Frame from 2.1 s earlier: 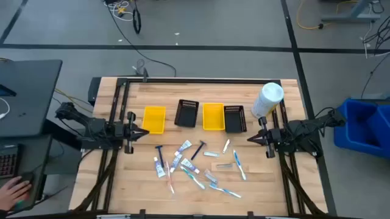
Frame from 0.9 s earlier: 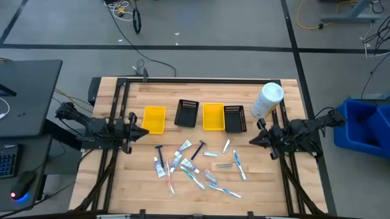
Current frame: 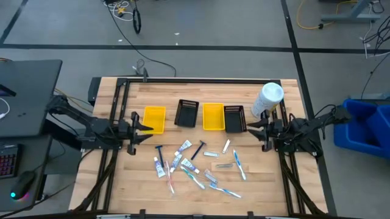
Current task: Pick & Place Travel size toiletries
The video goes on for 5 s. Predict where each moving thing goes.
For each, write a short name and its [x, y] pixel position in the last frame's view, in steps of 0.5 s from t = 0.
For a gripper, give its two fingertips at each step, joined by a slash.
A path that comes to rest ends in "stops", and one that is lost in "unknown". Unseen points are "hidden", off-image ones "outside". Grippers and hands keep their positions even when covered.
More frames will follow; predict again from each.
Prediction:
dark blue razor: [160, 156] [160, 156] [160, 156] hidden hidden hidden hidden hidden hidden [157, 123] [157, 123]
robot's left gripper: [155, 130]/[154, 136] [163, 151]/[161, 157] [163, 157]/[161, 163] [163, 153]/[160, 159] [162, 154]/[161, 156] [163, 143]/[163, 145] [161, 115]/[163, 117] [158, 116]/[159, 117] [157, 119]/[159, 120] [156, 119]/[160, 122] [168, 111]/[171, 115]
robot's right gripper: [246, 131]/[246, 126] [240, 138]/[239, 129] [239, 136]/[239, 128] [239, 136]/[239, 128] [239, 136]/[239, 128] [239, 135]/[239, 128] [239, 135]/[239, 129] [239, 135]/[239, 129] [239, 135]/[239, 129] [239, 136]/[239, 129] [235, 140]/[235, 133]

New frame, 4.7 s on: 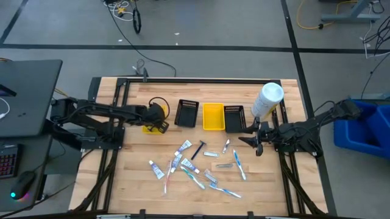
silver nail clipper: [211, 154] [211, 154] [211, 154] [211, 154] hidden hidden [187, 144] [185, 141] [185, 140] [186, 130] [185, 115]
robot's left gripper: [159, 118]/[163, 120] [172, 108]/[175, 112] [178, 114]/[181, 119] [180, 117]/[182, 122] [181, 125]/[183, 130] [184, 136]/[185, 141] [185, 138]/[185, 145] [186, 136]/[186, 144] [186, 137]/[186, 140] [185, 129]/[186, 132] [182, 113]/[184, 115]
robot's right gripper: [238, 138]/[238, 132] [230, 143]/[230, 136] [213, 152]/[214, 145] [209, 160]/[210, 154] [210, 156]/[210, 154] [200, 148]/[200, 146] [189, 142]/[189, 140] [187, 140]/[187, 137] [187, 139]/[187, 136] [194, 142]/[195, 134] [203, 147]/[205, 139]

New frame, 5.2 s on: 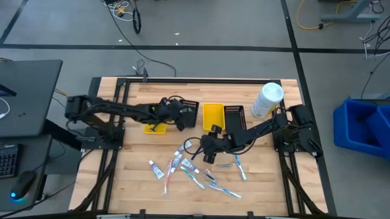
blue and white toothbrush: [239, 165] [239, 165] [239, 165] [239, 165] [239, 165] [239, 165] [239, 165] [239, 165] [239, 163] [234, 156] [222, 133]
robot's left gripper: [183, 111]/[185, 113] [183, 112]/[185, 115] [185, 111]/[188, 116] [177, 108]/[180, 114] [170, 120]/[172, 126] [176, 130]/[178, 136] stops
robot's right gripper: [201, 146]/[203, 139] [201, 146]/[203, 139] [200, 146]/[202, 138] [198, 146]/[200, 138] [199, 153]/[199, 145] [207, 157]/[206, 149] [219, 166]/[219, 159] [238, 168]/[243, 161] [241, 165]/[243, 162] [237, 161]/[238, 160] [213, 122]/[213, 121]

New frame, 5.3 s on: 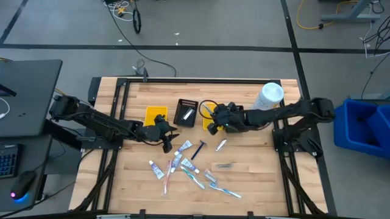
small toothpaste tube: [183, 147] [183, 147] [183, 147] [183, 147] [183, 147] [183, 147] [183, 147] [184, 147] [184, 148] [189, 150] [196, 149]
robot's left gripper: [177, 129]/[179, 135] [177, 129]/[179, 135] [177, 129]/[179, 135] [177, 128]/[179, 133] [178, 132]/[180, 137] [180, 141]/[182, 147] [180, 148]/[182, 154] [179, 148]/[181, 154] [178, 147]/[179, 152] [182, 149]/[183, 153] [192, 146]/[192, 150]
robot's right gripper: [211, 116]/[212, 115] [213, 116]/[214, 115] [212, 116]/[216, 113] [207, 118]/[211, 112] [206, 135]/[207, 129] [205, 139]/[206, 134] [204, 140]/[205, 134] [204, 140]/[205, 134] [204, 139]/[205, 134] [201, 148]/[202, 140] [199, 154]/[199, 144]

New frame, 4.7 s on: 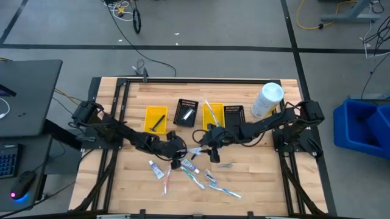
small toothpaste tube: [193, 150] [199, 148] [199, 147] [199, 147] [199, 147] [206, 141] [228, 122] [236, 118] hidden hidden [235, 123]
robot's left gripper: [187, 149]/[187, 152] [194, 146]/[195, 150] [194, 146]/[194, 150] [193, 147]/[194, 151] [192, 147]/[193, 152] [192, 146]/[193, 151] [192, 145]/[193, 151] [192, 145]/[193, 151] [192, 145]/[193, 151] [192, 142]/[193, 148] [187, 142]/[189, 147]
robot's right gripper: [200, 152]/[199, 143] [199, 154]/[198, 144] [198, 151]/[198, 145] [198, 150]/[198, 146] [199, 150]/[199, 146] [208, 143]/[208, 140] [232, 118]/[234, 116] [233, 121]/[236, 119] [228, 119]/[233, 114] [212, 131]/[214, 125] [211, 143]/[212, 137]

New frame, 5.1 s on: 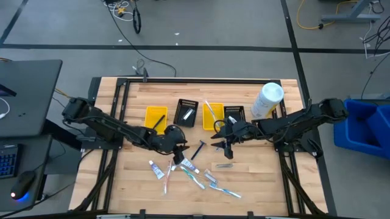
dark blue razor: [198, 150] [198, 150] [198, 150] [198, 150] hidden hidden [177, 129] [162, 118] hidden hidden hidden
robot's left gripper: [187, 143]/[189, 148] [197, 147]/[199, 152] [198, 149]/[200, 153] [200, 149]/[201, 154] [195, 149]/[196, 154] [194, 147]/[195, 149] [176, 124]/[177, 126] [157, 117]/[159, 118] [158, 118]/[161, 119] [160, 117]/[164, 119] [168, 114]/[171, 116]
robot's right gripper: [211, 144]/[211, 138] [211, 143]/[211, 137] [211, 142]/[212, 138] [211, 142]/[212, 138] [212, 142]/[212, 138] [212, 142]/[212, 138] [212, 142]/[212, 138] [212, 142]/[212, 138] [212, 142]/[212, 138] [215, 145]/[214, 140] [218, 152]/[216, 145]

